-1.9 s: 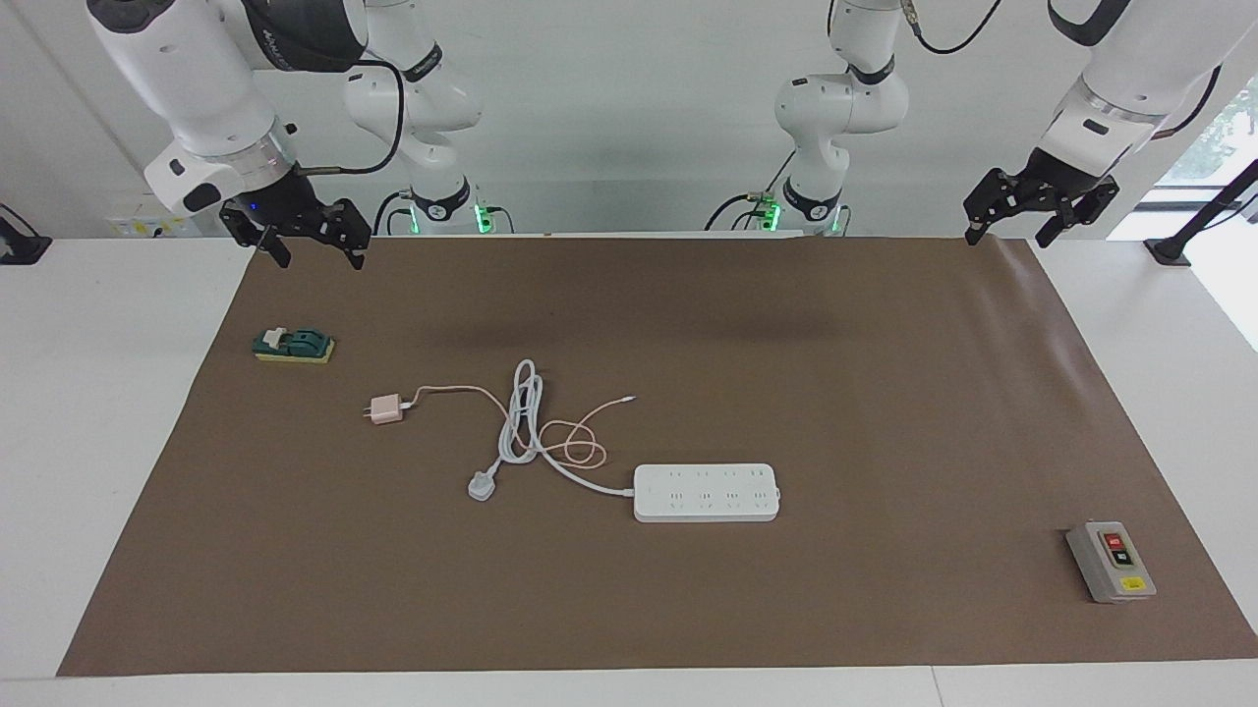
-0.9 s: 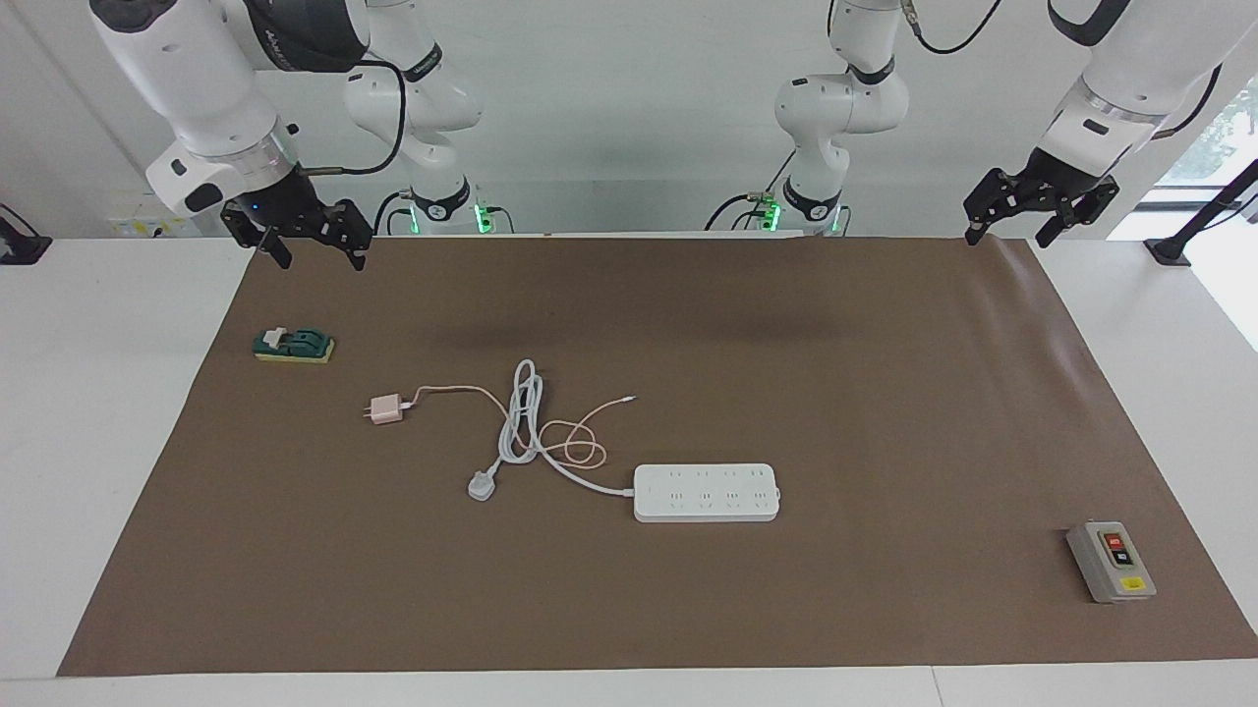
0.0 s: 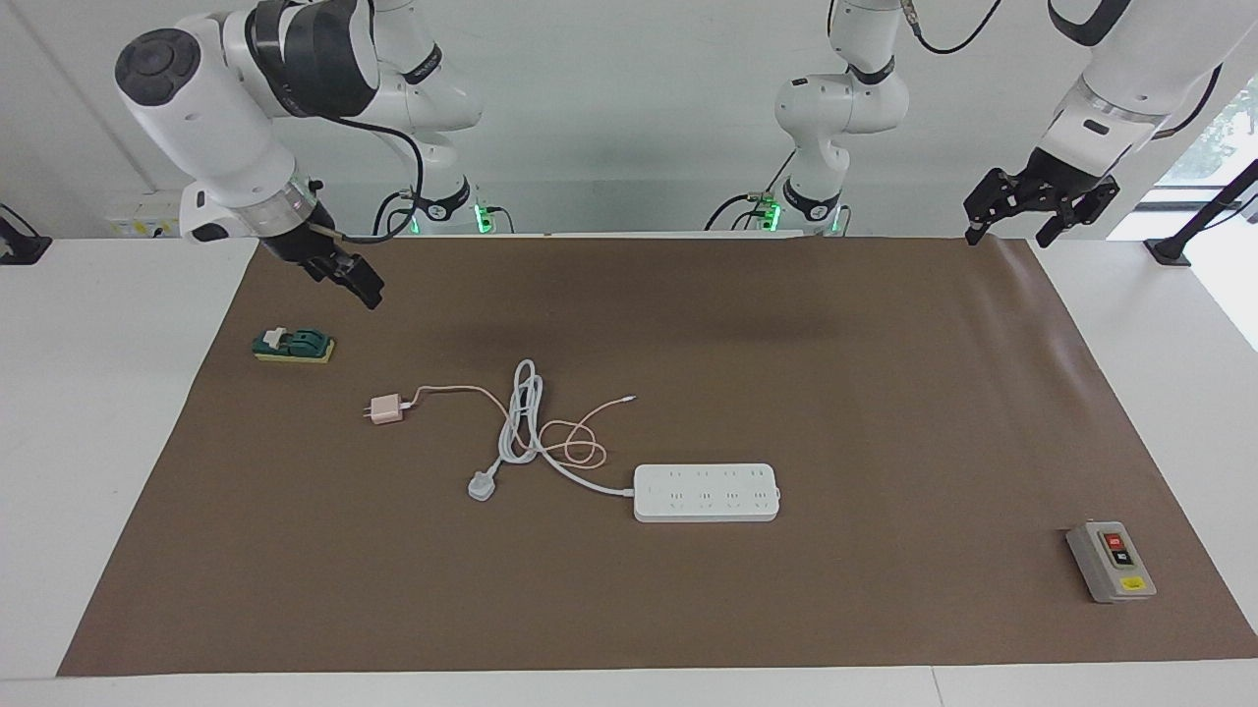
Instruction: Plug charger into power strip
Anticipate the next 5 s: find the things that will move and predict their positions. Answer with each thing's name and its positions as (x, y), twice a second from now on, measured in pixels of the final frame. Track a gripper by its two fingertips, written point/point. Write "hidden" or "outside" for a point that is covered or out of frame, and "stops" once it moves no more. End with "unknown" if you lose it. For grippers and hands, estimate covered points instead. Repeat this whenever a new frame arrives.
robot's left gripper: (974, 238)/(1040, 240) (942, 229)/(1001, 238) (854, 257)/(886, 283) (798, 297)/(804, 332) (754, 338)/(747, 371) (743, 333)/(733, 367) (720, 335)/(710, 371) stops
robot's right gripper: (323, 277)/(373, 303) (361, 329)/(388, 373) (365, 359)/(385, 405) (370, 367)/(390, 412) (371, 380)/(390, 424) (368, 388)/(388, 432) stops

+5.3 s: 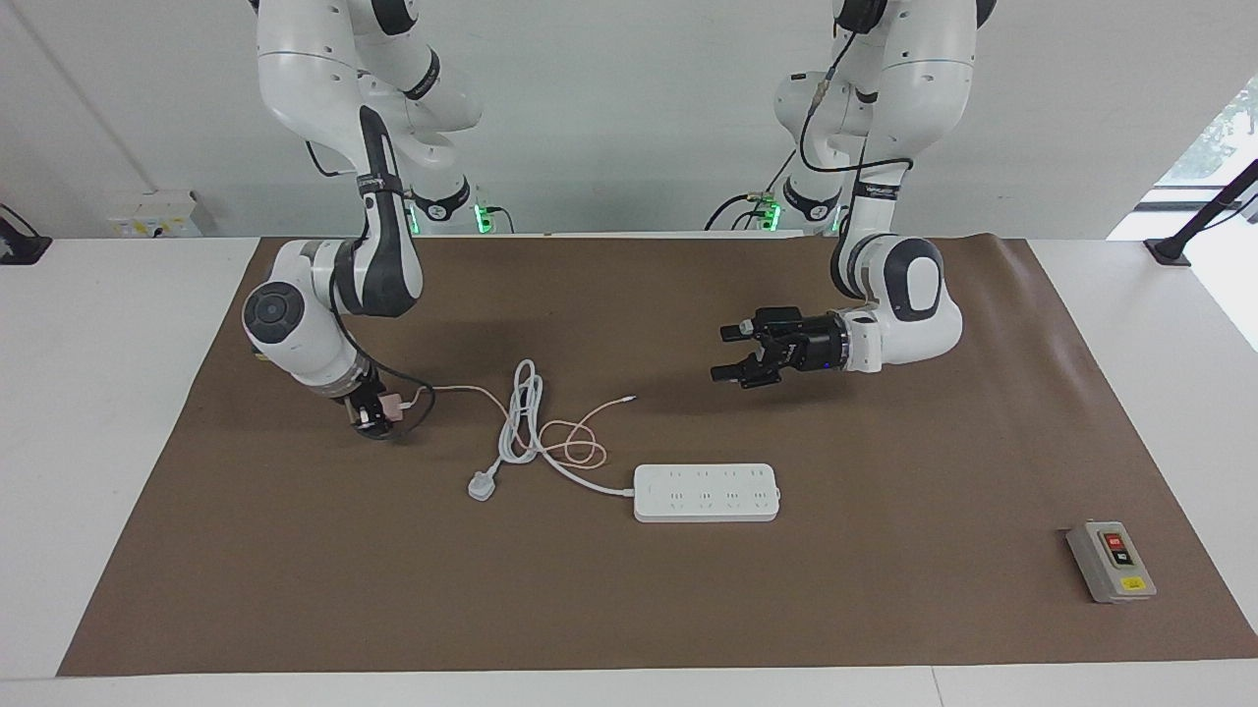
pink charger with cable: (385, 409) (388, 404) (399, 391) (451, 362) (525, 350) (570, 340) (616, 344) (657, 352) stops
robot's right gripper: (379, 393)/(386, 426) (382, 398)/(387, 422) (391, 384)/(398, 408) (439, 359)/(448, 382) (513, 342)/(522, 365) (563, 329)/(570, 352) (613, 336)/(617, 362) (646, 346)/(652, 371) stops

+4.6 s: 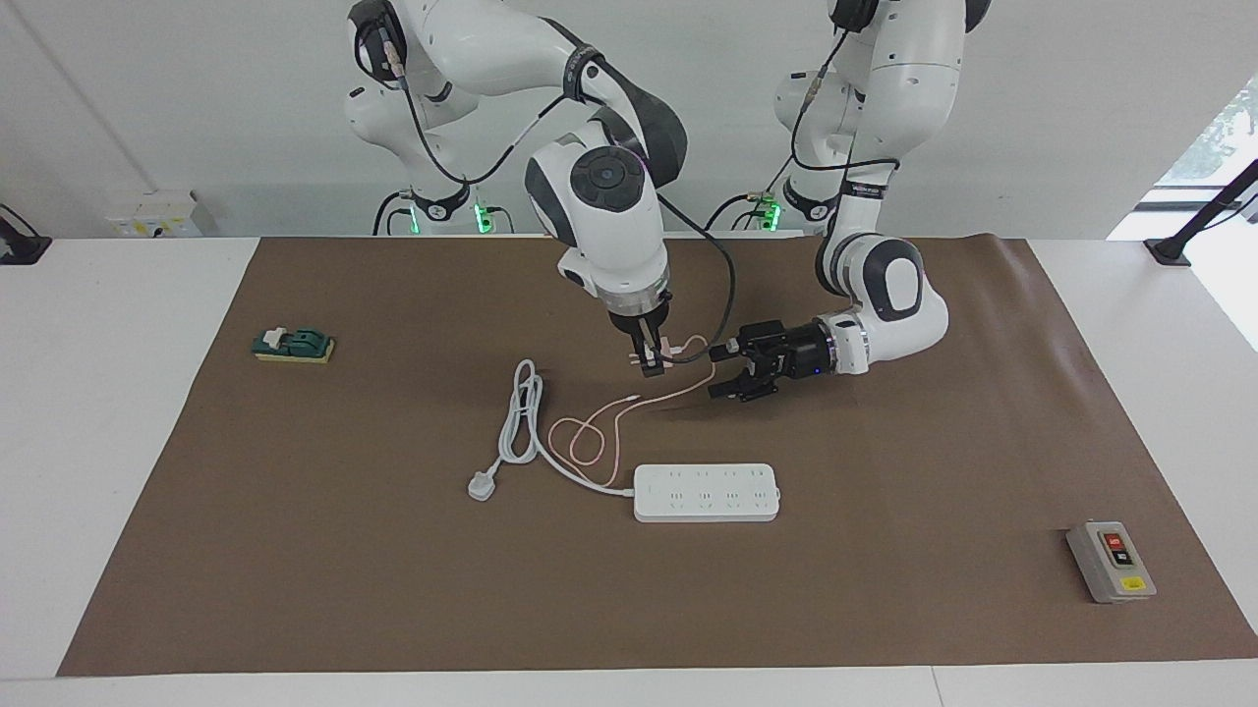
pink charger with cable: (657, 353) (657, 353) (657, 353) (657, 353) (657, 353) (657, 353) (657, 353) (657, 353) (660, 356) (680, 366) (720, 381)
robot's left gripper: (715, 357)/(714, 392) (707, 345)/(707, 382) (690, 331)/(694, 368) (684, 330)/(689, 368) (675, 328)/(678, 367) (674, 332)/(678, 370) (667, 337)/(671, 367) (663, 348)/(665, 360) (663, 348)/(665, 361) (679, 356)/(680, 368) (714, 371)/(714, 382)
robot's right gripper: (647, 345)/(653, 371) (647, 345)/(653, 371) (647, 345)/(653, 371) (647, 345)/(653, 371) (647, 345)/(654, 371) (648, 345)/(654, 371) (648, 345)/(654, 371) (647, 345)/(654, 371) (648, 345)/(654, 371) (641, 331)/(652, 383) (564, 329)/(599, 371)

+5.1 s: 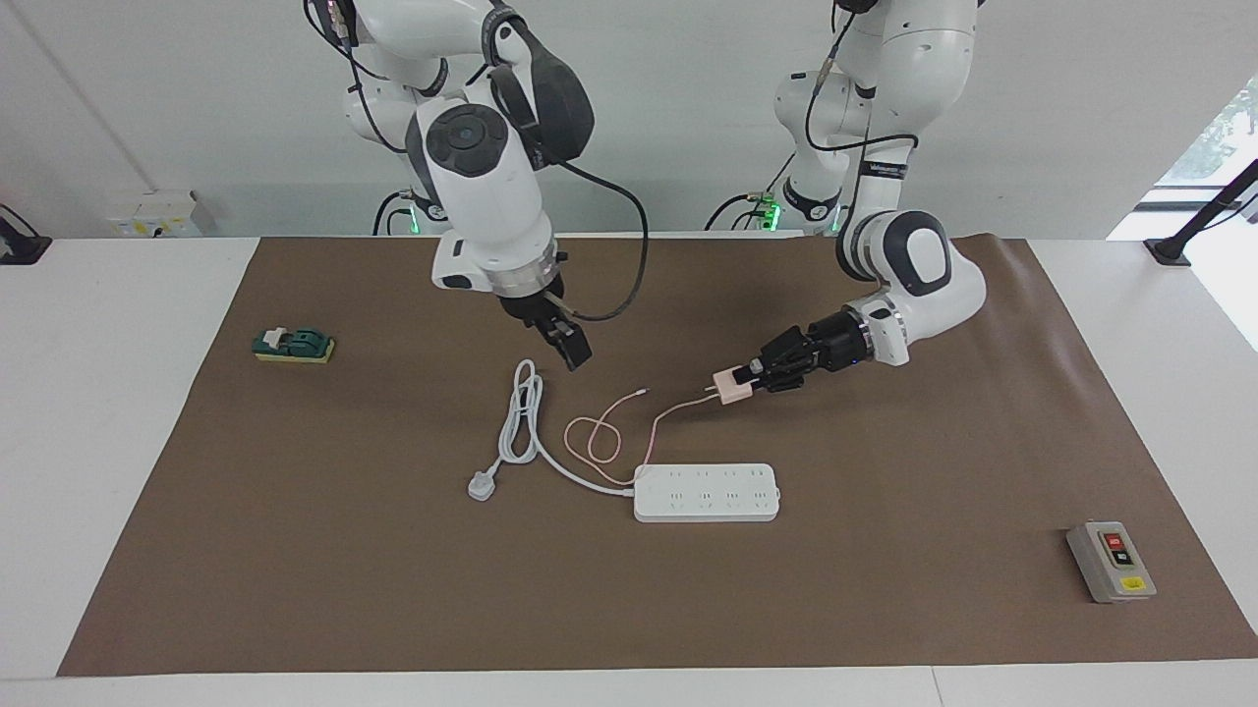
pink charger with cable: (731, 385) (823, 388) (885, 379) (916, 379) (930, 379) (917, 386) (910, 388) (908, 384) (873, 392) (823, 422) (780, 436)
robot's left gripper: (737, 378)/(737, 388) (830, 389)/(836, 394) (886, 373)/(898, 375) (916, 374)/(930, 375) (926, 372)/(942, 371) (914, 385)/(929, 380) (906, 388)/(919, 379) (912, 388)/(917, 374) (892, 389)/(890, 372) (833, 430)/(830, 412) (784, 449)/(781, 430)
robot's right gripper: (533, 325)/(573, 364) (385, 337)/(436, 366) (337, 307)/(400, 325) (289, 264)/(356, 274) (291, 278)/(359, 287) (293, 279)/(361, 287) (275, 284)/(343, 291) (268, 289)/(336, 296) (263, 279)/(332, 286) stops

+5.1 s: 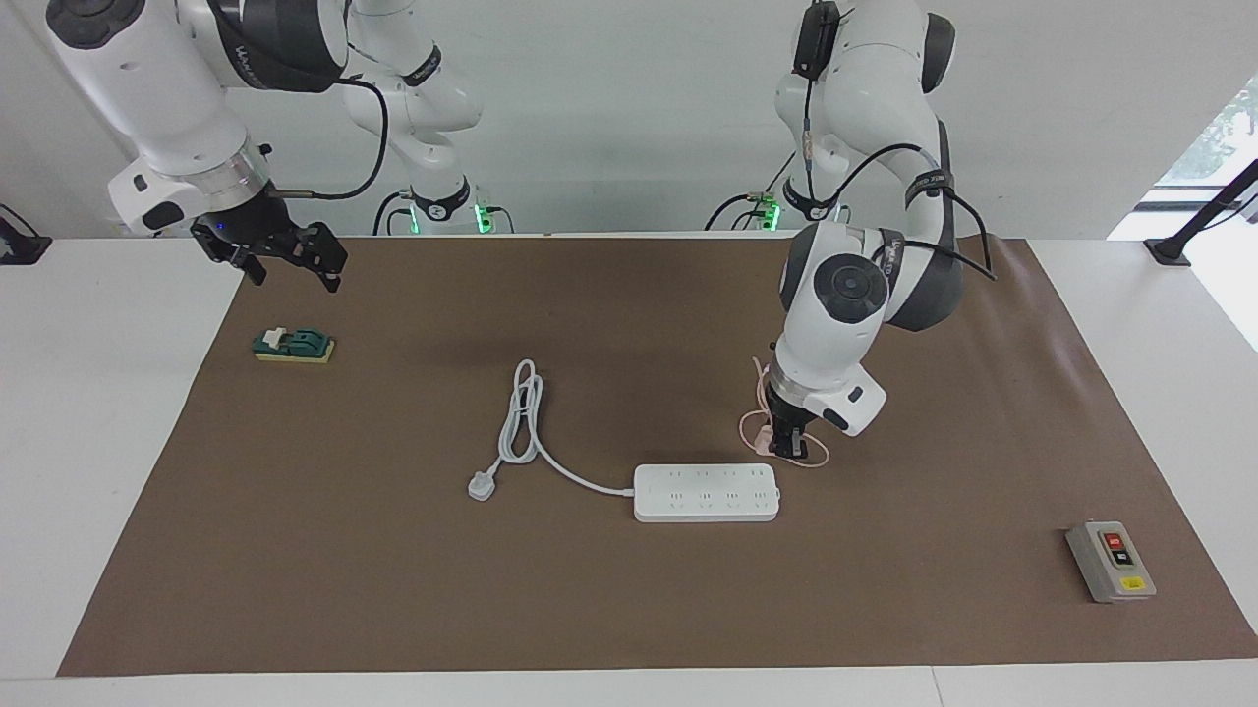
pink charger with cable: (769, 440) (763, 448) (763, 460) stops
robot's left gripper: (777, 448)/(774, 429) (772, 454)/(768, 436) (773, 465)/(769, 447) stops

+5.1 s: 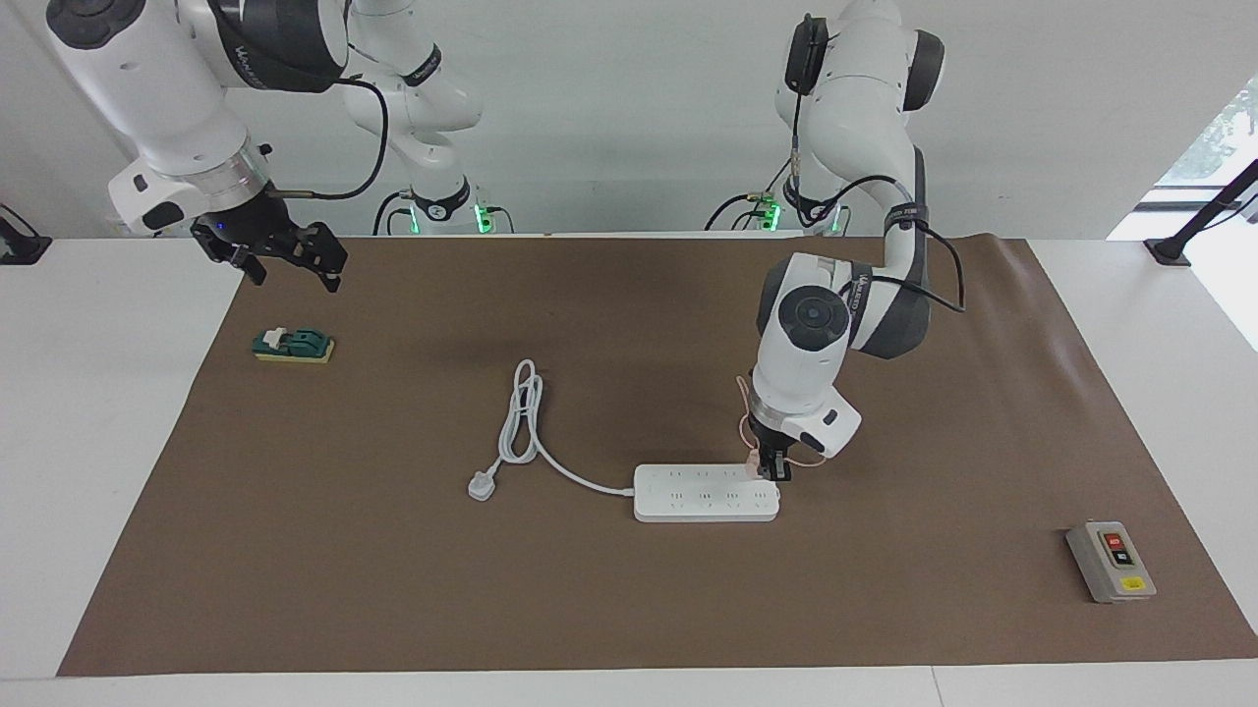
robot's left gripper: (766, 471)/(763, 453) (765, 470)/(762, 453) (764, 472)/(761, 454) (763, 472)/(760, 455) (763, 472)/(760, 455) (767, 478)/(765, 442) (818, 476)/(810, 422) (904, 420)/(910, 368) (1001, 319)/(1033, 283) (1007, 264)/(1055, 244) (969, 263)/(1021, 247)

